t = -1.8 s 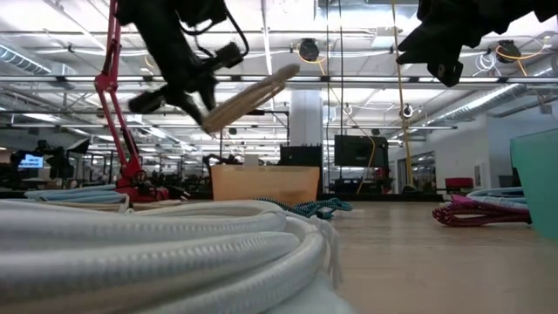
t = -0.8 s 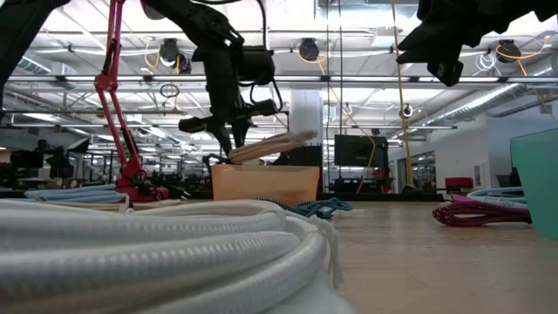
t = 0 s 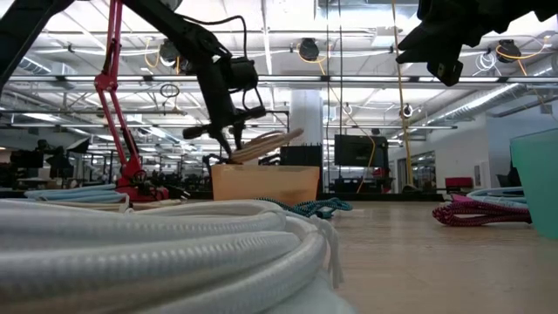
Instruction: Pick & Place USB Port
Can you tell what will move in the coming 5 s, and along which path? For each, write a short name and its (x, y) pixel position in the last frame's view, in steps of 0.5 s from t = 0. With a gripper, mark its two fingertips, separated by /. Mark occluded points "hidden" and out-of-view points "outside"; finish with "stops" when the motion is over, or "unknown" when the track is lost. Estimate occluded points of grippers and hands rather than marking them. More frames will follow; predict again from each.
beige coiled cable: (265, 147) (271, 160) (268, 167) hidden hidden hidden hidden hidden hidden hidden hidden
robot's left gripper: (238, 160)/(242, 159) (243, 181)/(246, 180) (234, 183)/(238, 182) (230, 183)/(234, 182) (230, 183)/(243, 179) (234, 170)/(245, 167) (277, 146)/(277, 146) (282, 153)/(282, 153) (286, 162)/(286, 162) (284, 170)/(284, 170) (276, 175)/(276, 175)

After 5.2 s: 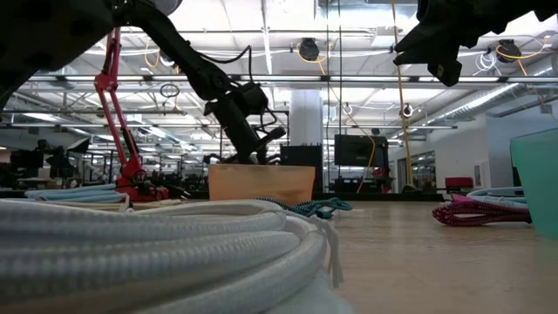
robot's left gripper: (272, 179)/(272, 179) (285, 163)/(285, 163) (269, 144)/(269, 144) (234, 170)/(234, 170) (232, 185)/(232, 185) (241, 184)/(241, 184) (246, 184)/(246, 184) (249, 188)/(249, 188) stops

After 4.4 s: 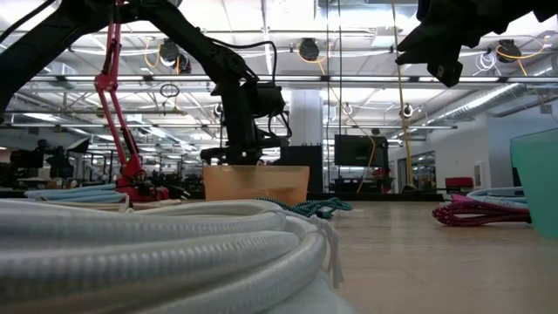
robot's left gripper: (249, 187)/(249, 187) (249, 187)/(249, 187) (250, 187)/(250, 187) (248, 186)/(248, 186) (249, 186)/(249, 186) (250, 164)/(250, 164) (253, 163)/(253, 163) (256, 165)/(257, 165) (256, 184)/(256, 184) (255, 188)/(255, 188) (254, 194)/(254, 194)
robot's right gripper: (395, 61)/(395, 70) (394, 60)/(394, 70) (394, 60)/(394, 70) (395, 62)/(395, 71) (394, 60)/(394, 70) (393, 58)/(393, 68) (393, 47)/(392, 57) stops

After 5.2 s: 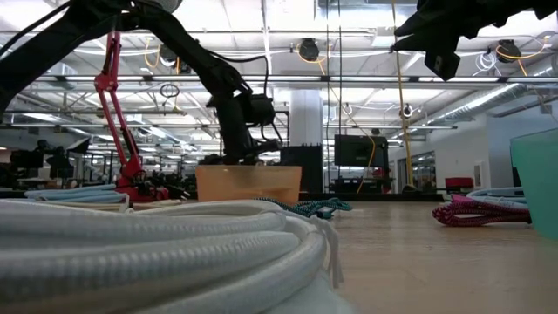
robot's left gripper: (248, 192)/(248, 192) (246, 179)/(246, 179) (242, 180)/(246, 179) (235, 181)/(239, 180) (246, 164)/(247, 164) (271, 166)/(271, 166) (255, 177)/(255, 177) (252, 185)/(252, 185) (248, 185)/(248, 185) (248, 187)/(248, 187) (246, 196)/(246, 196)

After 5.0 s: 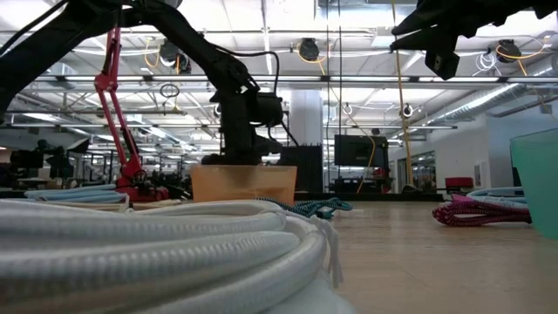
robot's left gripper: (246, 196)/(246, 196) (249, 192)/(249, 192) (247, 187)/(247, 187) (248, 197)/(248, 197) (247, 195)/(247, 195) (247, 193)/(247, 193) (248, 186)/(248, 186) (250, 179)/(250, 179) (250, 180)/(250, 180) (249, 195)/(249, 195) (250, 194)/(250, 194)

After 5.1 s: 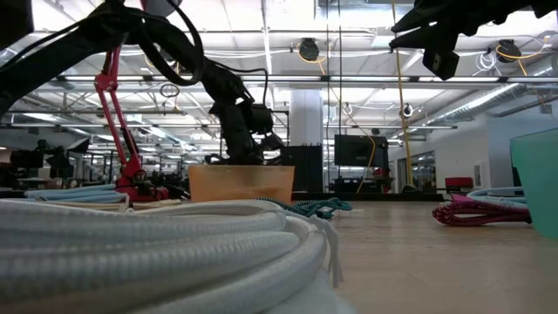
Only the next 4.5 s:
robot's left gripper: (250, 194)/(250, 194) (248, 198)/(248, 198) (246, 197)/(246, 197) (253, 190)/(253, 190) (268, 178)/(268, 178) (286, 113)/(286, 113) (281, 27)/(281, 27) (254, 8)/(254, 8) (211, 34)/(211, 34) (201, 65)/(201, 64)
robot's right gripper: (389, 43)/(388, 55) (389, 43)/(388, 55) (388, 42)/(388, 53) (390, 40)/(389, 52) (392, 37)/(391, 49) (393, 37)/(392, 49) (390, 40)/(389, 52) (379, 55)/(380, 66) (374, 47)/(375, 57) (360, 12)/(359, 24)

